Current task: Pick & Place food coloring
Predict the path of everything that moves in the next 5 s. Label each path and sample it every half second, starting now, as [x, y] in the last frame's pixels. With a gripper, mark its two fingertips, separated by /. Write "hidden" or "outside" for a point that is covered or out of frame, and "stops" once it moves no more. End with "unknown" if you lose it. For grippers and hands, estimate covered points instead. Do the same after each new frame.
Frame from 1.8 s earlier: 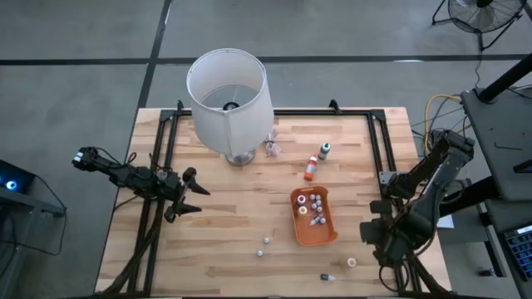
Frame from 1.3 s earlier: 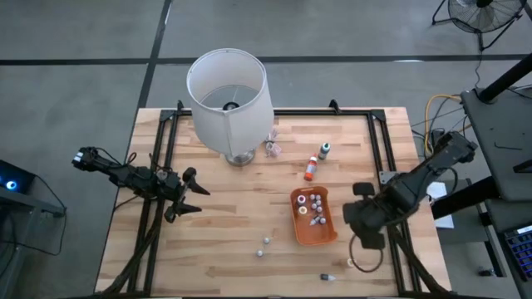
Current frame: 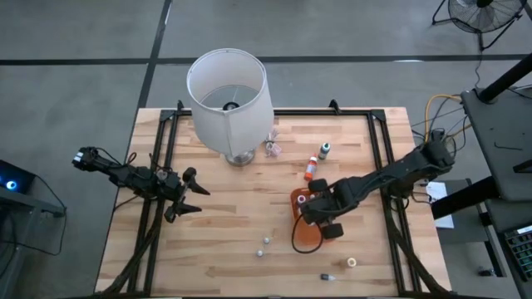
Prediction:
robot's right gripper: [317, 214]/[316, 211] [316, 215]/[315, 212] [315, 216]/[314, 213] [315, 217]/[313, 211] [315, 215]/[312, 206] [315, 215]/[313, 201] [322, 233]/[321, 216] [314, 251]/[310, 234] [286, 252]/[282, 235] [273, 247]/[268, 232] [273, 248]/[268, 234]

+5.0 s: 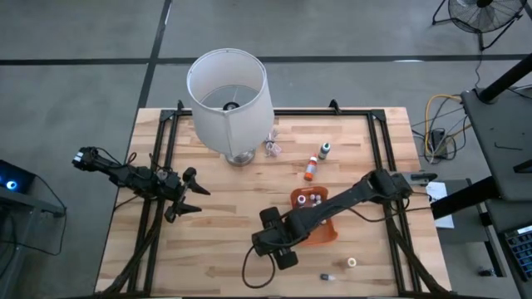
robot's right gripper: [273, 248]/[268, 234] [268, 247]/[264, 234] [269, 245]/[264, 232] [268, 243]/[265, 235] [267, 240]/[266, 237] [269, 235]/[268, 232] [275, 233]/[274, 229] [296, 232]/[295, 229] [315, 230]/[315, 226] stops

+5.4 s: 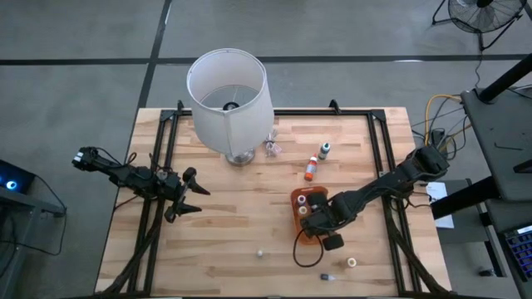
robot's right gripper: [316, 226]/[315, 223] [316, 226]/[315, 223] [316, 226]/[315, 221] [316, 225]/[314, 218] [317, 225]/[316, 211] [317, 232]/[312, 210] [299, 242]/[292, 218] [276, 255]/[267, 232] [271, 258]/[261, 238] [265, 263]/[255, 243] [263, 263]/[253, 245]

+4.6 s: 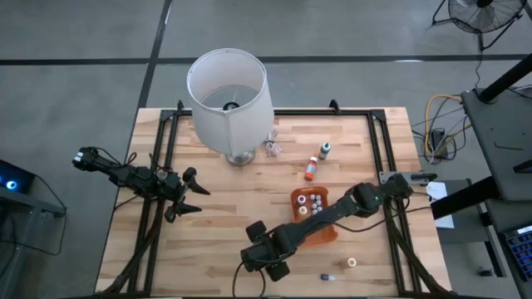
robot's right gripper: [265, 263]/[255, 244] [263, 263]/[253, 245] [263, 261]/[255, 247] [261, 258]/[256, 250] [260, 256]/[258, 252] [264, 252]/[263, 249] [272, 245]/[271, 242] [293, 233]/[292, 230] [315, 229]/[314, 226] [322, 231]/[322, 229] [321, 233]/[320, 230]

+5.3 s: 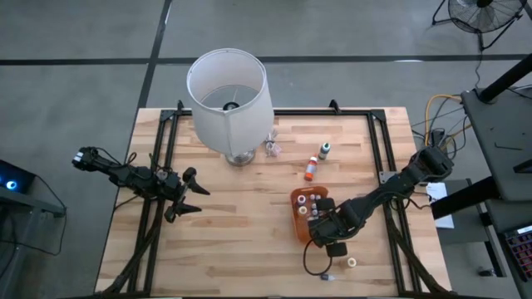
robot's right gripper: [322, 232]/[321, 230] [322, 234]/[321, 228] [321, 233]/[319, 224] [320, 238]/[318, 224] [328, 259]/[329, 245] [326, 291]/[327, 276] outside/[334, 288] [347, 297]/[348, 282] [349, 296]/[350, 280] [337, 292]/[336, 276] [329, 288]/[328, 273]

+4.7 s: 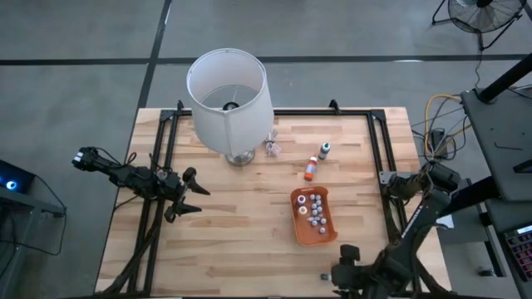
robot's right gripper: [333, 291]/[333, 275] [328, 287]/[327, 272] [328, 287]/[327, 272] [331, 285]/[330, 271] [330, 284]/[329, 270] [330, 280]/[329, 271] [329, 278]/[329, 276] [331, 278]/[331, 275] [336, 273]/[335, 270] [326, 243]/[326, 240] [322, 227]/[322, 224]

